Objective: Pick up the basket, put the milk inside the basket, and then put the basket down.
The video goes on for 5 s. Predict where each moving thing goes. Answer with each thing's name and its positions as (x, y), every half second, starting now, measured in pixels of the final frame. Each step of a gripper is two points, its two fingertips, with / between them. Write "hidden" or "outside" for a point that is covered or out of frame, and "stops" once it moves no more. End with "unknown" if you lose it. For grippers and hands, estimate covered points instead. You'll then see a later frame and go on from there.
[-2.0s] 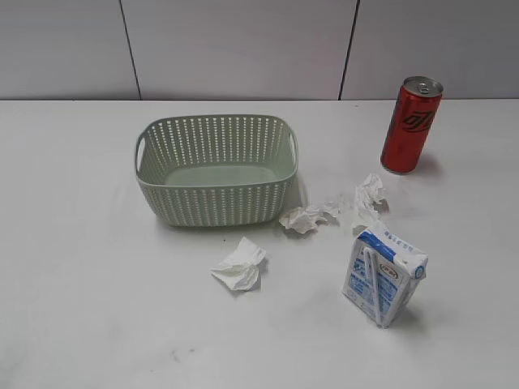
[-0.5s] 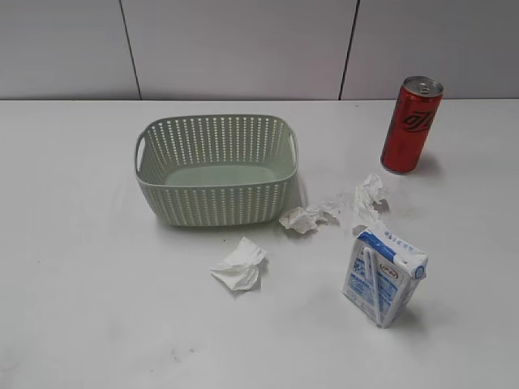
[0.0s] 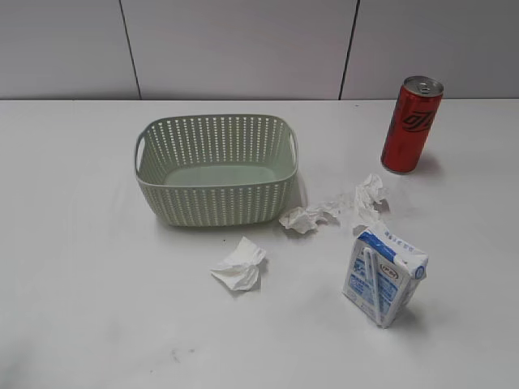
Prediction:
green plastic basket: (217, 170) (217, 170) (217, 170) (217, 170) (217, 170) (217, 170) (220, 171) (219, 151) (199, 129) (181, 148) (179, 179)
robot's left gripper: outside outside outside (42, 117)/(92, 114) (113, 145)/(157, 145) (127, 173)/(167, 173) (143, 179)/(159, 179) (155, 168)/(155, 168) (123, 136)/(123, 136) (86, 193)/(86, 193) (89, 206)/(89, 206)

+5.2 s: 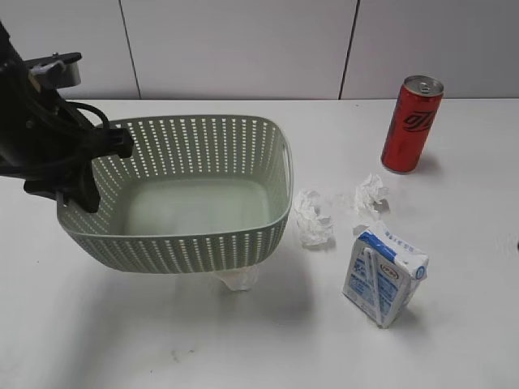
green plastic basket: (178, 194) (178, 194) (178, 194) (178, 194) (180, 187) (180, 188) (178, 195) (177, 199) (178, 202) (177, 205) (177, 210)
blue and white milk carton: (384, 276) (384, 276) (384, 276) (388, 276) (428, 201) (380, 152) (269, 135) (226, 164) (226, 182) (227, 191) (228, 195)
robot's left gripper: (89, 206)/(89, 206) (89, 206)/(89, 206) (89, 206)/(89, 206) (89, 206)/(89, 206) (90, 204)/(90, 204) (89, 196)/(89, 196) (90, 208)/(90, 208) (92, 205)/(92, 205) (91, 207)/(91, 207) (94, 206)/(94, 206) (88, 217)/(89, 217)
robot's right gripper: outside (403, 251)/(439, 221) (380, 285)/(411, 257) (385, 284)/(403, 269) (425, 242)/(446, 226) (415, 82)/(442, 71) (232, 98)/(257, 86) (222, 171)/(242, 159) (207, 167)/(242, 148) (236, 92)/(275, 74) (424, 37)/(467, 32)

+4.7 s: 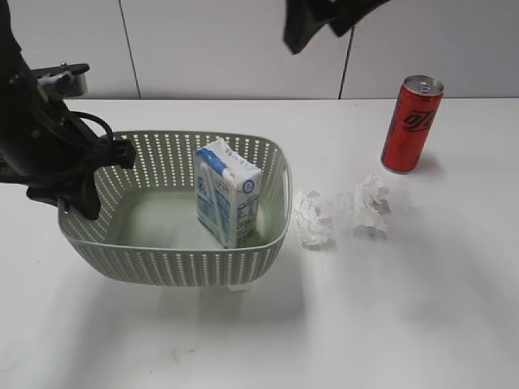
green plastic basket: (177, 207) (177, 212) (187, 193) (208, 169) (215, 155) (219, 171) (225, 163) stops
blue and white milk carton: (227, 193) (228, 196) (237, 179) (251, 154) (253, 143) (253, 162) (257, 152) stops
robot's left gripper: (90, 213)/(90, 213) (90, 217)/(90, 217) (98, 198)/(98, 198) (130, 175)/(130, 175) (140, 157)/(140, 157) (152, 177)/(153, 177) (158, 168)/(159, 168) (141, 159)/(182, 152) (9, 108)/(61, 103) outside outside
robot's right gripper: (308, 43)/(349, 31) (491, 38)/outside outside outside outside stops

